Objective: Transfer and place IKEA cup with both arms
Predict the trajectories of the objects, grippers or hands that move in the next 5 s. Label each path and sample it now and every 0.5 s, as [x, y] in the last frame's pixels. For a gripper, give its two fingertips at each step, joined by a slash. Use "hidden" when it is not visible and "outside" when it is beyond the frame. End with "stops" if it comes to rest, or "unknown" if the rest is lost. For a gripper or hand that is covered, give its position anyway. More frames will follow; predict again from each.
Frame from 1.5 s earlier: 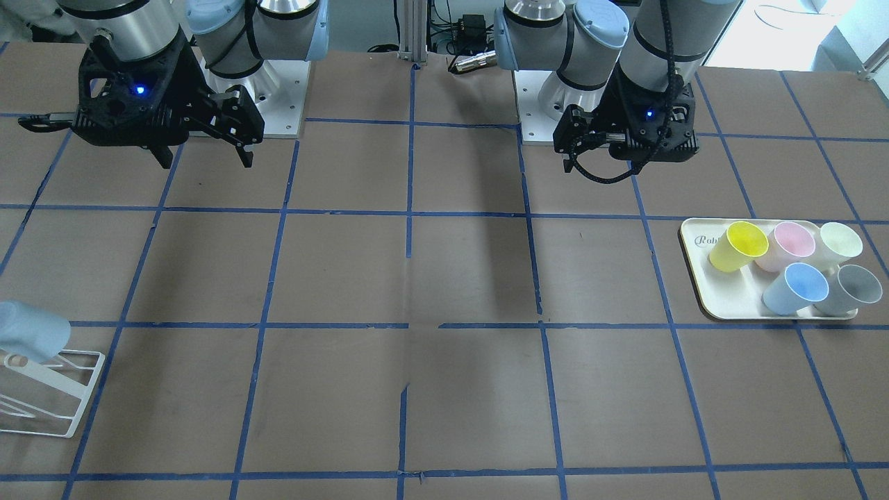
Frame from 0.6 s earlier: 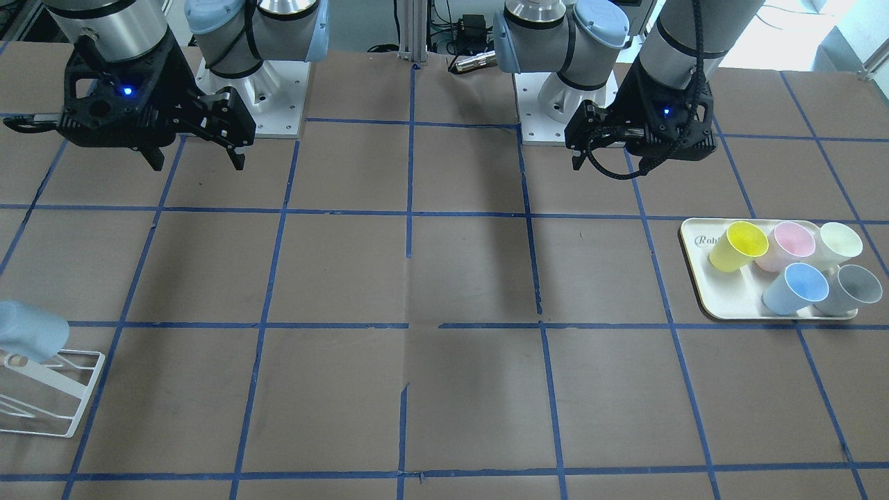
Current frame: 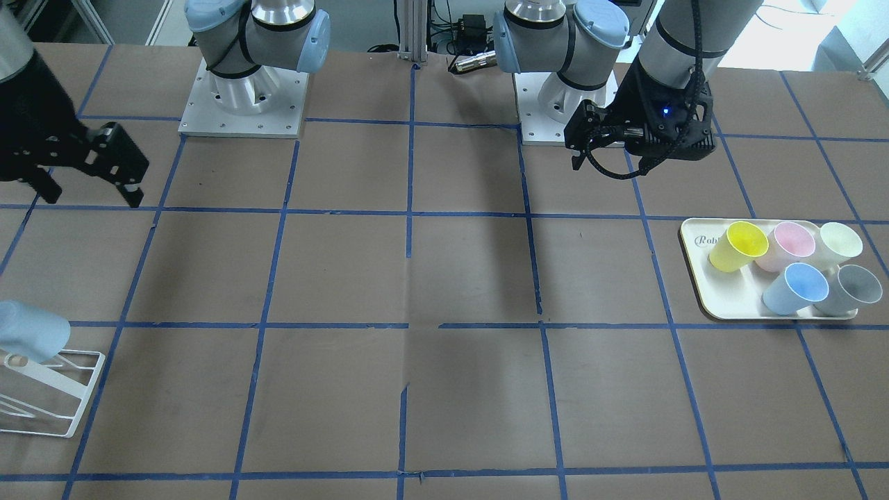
light blue plastic cup: [28, 331] [28, 331] [28, 331] [28, 331] [28, 331] [28, 331] [28, 331] [25, 330] [19, 329] [13, 328] [34, 282]
robot's left gripper: [638, 171]/[578, 165] [636, 170]/[576, 164] [635, 169]/[575, 163] [635, 169]/[574, 163] [632, 171]/[572, 165] [628, 185]/[569, 177] [630, 183]/[571, 177] [625, 187]/[567, 181] [612, 192]/[555, 185] [592, 191]/[537, 181] [576, 189]/[523, 175]
robot's right gripper: [147, 198]/[75, 194] [68, 232]/outside [41, 280]/outside [53, 300]/outside [65, 298]/[3, 308] [66, 302]/[4, 312] [66, 310]/[5, 320] [67, 313]/[12, 322] [61, 314]/[14, 322] [49, 309]/outside [32, 268]/outside

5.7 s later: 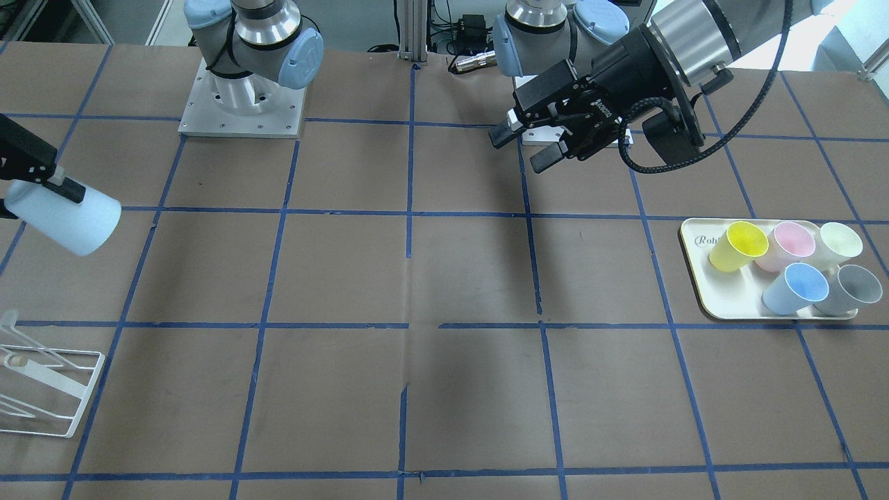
light blue plastic cup: [65, 215] [171, 191] [255, 164] [325, 134] [345, 115] [362, 96] [373, 84] [376, 81] [381, 79] [386, 79] [396, 82]
robot's left gripper: [531, 165]/[493, 142] [486, 126]/[472, 86] [457, 103]/[469, 58] [430, 100]/[441, 44] [427, 123]/[437, 61] [422, 112]/[432, 47] [379, 90]/[378, 24] [367, 75]/[363, 16] [361, 63]/[358, 23] [360, 53]/[359, 38] [375, 52]/[374, 49]
robot's right gripper: [96, 193]/[59, 217] [188, 165]/[176, 201] [265, 143]/[263, 187] [328, 108]/[327, 160] [369, 57]/[364, 116] [374, 55]/[369, 115] [373, 59]/[370, 120] [373, 60]/[370, 121] [367, 47]/[364, 123] [364, 50]/[362, 127] [341, 80]/[337, 148]

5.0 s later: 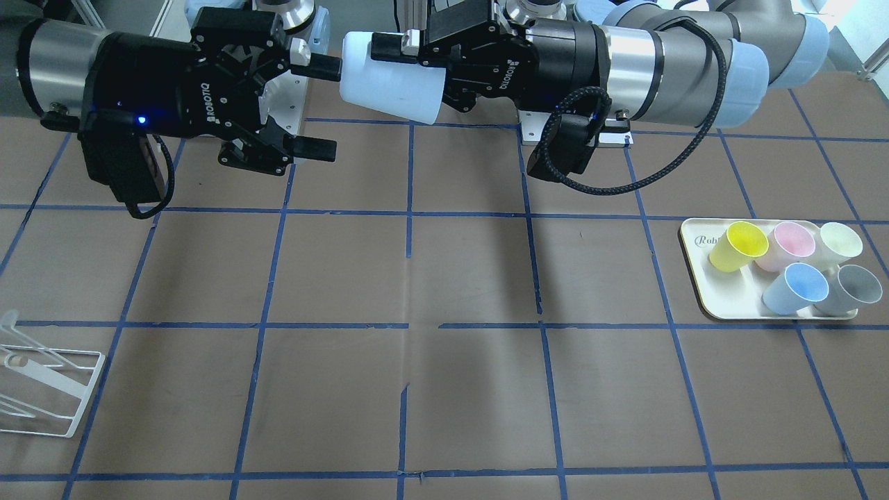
light blue plastic cup: [392, 79] [451, 116] [498, 193] [549, 255] [612, 252] [676, 250] [747, 251] [756, 269] [761, 289] [754, 291] [749, 290]
robot's left gripper: [373, 51]/[373, 49] [431, 92]/[431, 90] [467, 187]/[466, 186] [508, 261]/[507, 261] [558, 267]/[556, 266] [647, 247]/[645, 247] [724, 244]/[722, 243] [748, 266]/[746, 266] [743, 287]/[741, 287] [740, 291]/[738, 291] [734, 293]/[732, 293]
robot's right gripper: [344, 76]/[341, 146] [283, 133]/[272, 185] [246, 187]/[203, 208] [266, 184]/[202, 182] [272, 187]/[207, 180] [263, 193]/[194, 187] stops

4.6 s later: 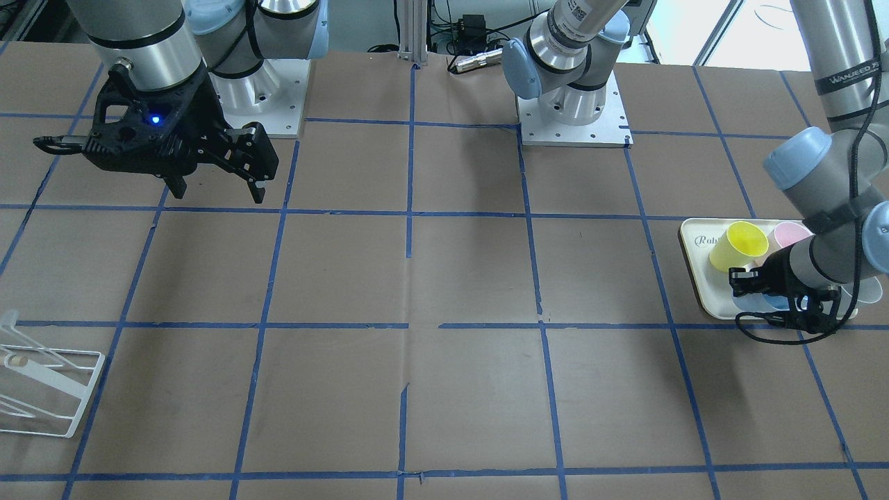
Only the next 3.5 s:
robot's left gripper: [739, 291]/[737, 291] [733, 293]/[731, 293] [751, 289]/[724, 286] [772, 280]/[725, 274] [782, 268]/[731, 261] [780, 238]/[718, 233] [678, 190]/[611, 187] [623, 170]/[559, 161]

